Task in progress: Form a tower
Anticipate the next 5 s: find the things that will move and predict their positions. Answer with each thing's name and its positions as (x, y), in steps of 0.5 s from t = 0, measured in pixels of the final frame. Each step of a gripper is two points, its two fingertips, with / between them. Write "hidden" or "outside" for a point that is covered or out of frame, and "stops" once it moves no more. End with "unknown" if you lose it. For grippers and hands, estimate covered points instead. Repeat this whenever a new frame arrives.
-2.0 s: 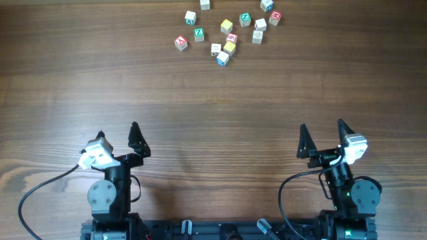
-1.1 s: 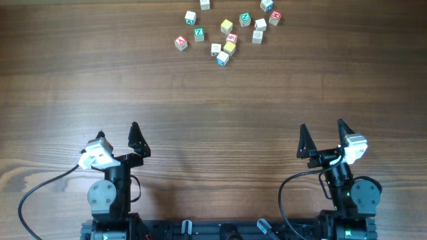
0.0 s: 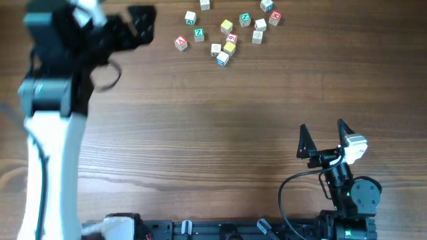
green Z letter block: (199, 35) (199, 35) hidden hidden hidden hidden hidden (147, 108) stops
robot's left gripper: (124, 11)/(159, 5) (184, 15)/(214, 15) (196, 33)/(217, 29) outside (144, 87)/(151, 86) (139, 100)/(145, 99) (124, 91)/(156, 93) (86, 117)/(130, 113) (66, 108)/(104, 88) (67, 100)/(103, 80) (75, 106)/(110, 88)
robot's right gripper: (304, 125)/(338, 120) (304, 125)/(338, 120) (304, 125)/(338, 120) (304, 125)/(338, 120) (304, 125)/(338, 120) (304, 125)/(338, 120) (304, 125)/(338, 120) (300, 122)/(329, 109) (288, 8)/(305, 14) (228, 26)/(250, 38) (219, 41)/(234, 50)

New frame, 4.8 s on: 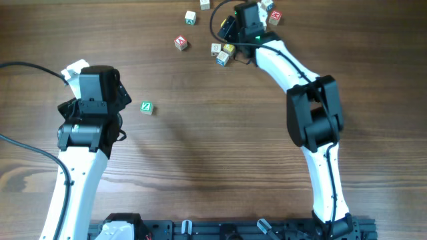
yellow-topped block: (230, 48) hidden hidden hidden hidden hidden (145, 105) (145, 105) (145, 105) (145, 105) hidden
robot's left gripper: (74, 105)/(109, 87) (75, 111)/(111, 94) outside (2, 111)/(27, 74) (2, 112)/(27, 75) (2, 112)/(27, 75) (8, 108)/(32, 72) (124, 8)/(157, 4) (171, 36)/(196, 44) (149, 5)/(152, 6) (140, 101)/(144, 102)
robot's right gripper: (223, 27)/(243, 40) (229, 40)/(236, 44) (184, 38)/(194, 38) (137, 104)/(146, 103) (142, 105)/(148, 99) (139, 109)/(146, 99) (135, 111)/(158, 87) (287, 45)/(319, 58) (290, 61)/(318, 74) (282, 65)/(309, 79) (274, 66)/(302, 80)

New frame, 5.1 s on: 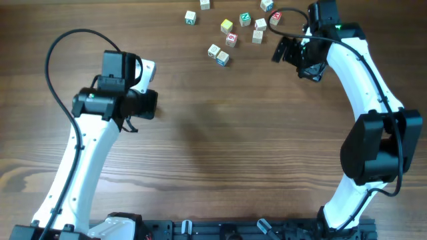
robot's left gripper: (144, 101)/(148, 102) (137, 99)/(141, 100) (143, 104)/(147, 105) (139, 98)/(143, 99) (144, 104)/(148, 105) (142, 104)/(146, 104) (142, 103)/(146, 103) (142, 103)/(149, 104) (135, 100)/(156, 103) (133, 95)/(163, 103) (138, 102)/(161, 108)
robot's right gripper: (274, 58)/(301, 72) (273, 39)/(299, 53) stops

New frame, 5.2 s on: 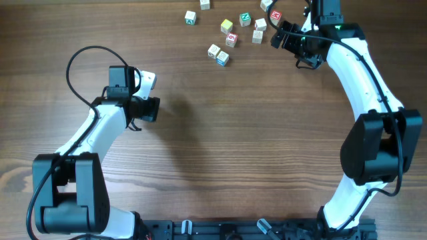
robot's left gripper: (141, 103)/(157, 108) (144, 105)/(153, 107) (144, 106)/(152, 108) (144, 106)/(151, 107) (144, 107)/(151, 108) (140, 110)/(154, 111) (126, 103)/(158, 103) (80, 105)/(121, 94) (78, 137)/(120, 125) stops
robot's right gripper: (273, 39)/(299, 53) (273, 39)/(299, 53) (273, 39)/(299, 53) (273, 39)/(299, 53) (273, 39)/(299, 53) (273, 39)/(299, 53) (273, 39)/(299, 53) (273, 29)/(299, 43) (237, 74)/(237, 74) (170, 87)/(171, 87) (162, 103)/(162, 103)

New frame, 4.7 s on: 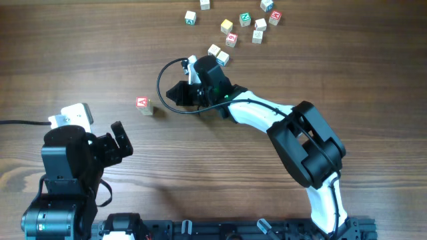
robot's right gripper: (168, 95)/(168, 95) (160, 104)/(160, 104) (157, 104)/(157, 104) (155, 104)/(156, 104) (153, 103)/(153, 103) stops

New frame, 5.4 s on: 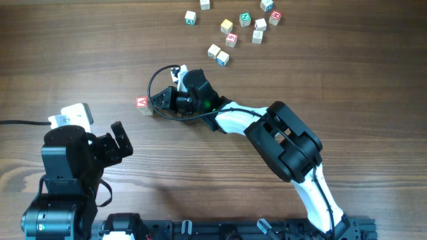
robot's left gripper: (78, 137)/(120, 125) (78, 137)/(120, 125) (66, 138)/(110, 126) (22, 146)/(50, 116) (28, 149)/(49, 118) (28, 149)/(50, 118) (28, 149)/(50, 118) (40, 152)/(58, 122) (44, 153)/(60, 123) stops
robot's right gripper: (151, 100)/(151, 100) (180, 90)/(192, 94) (178, 105)/(188, 79) (146, 102)/(150, 68) (158, 93)/(172, 63) (138, 105)/(145, 73) (141, 117)/(141, 85) (141, 119)/(141, 88) (142, 116)/(142, 85) (149, 120)/(149, 90) (143, 120)/(141, 90)

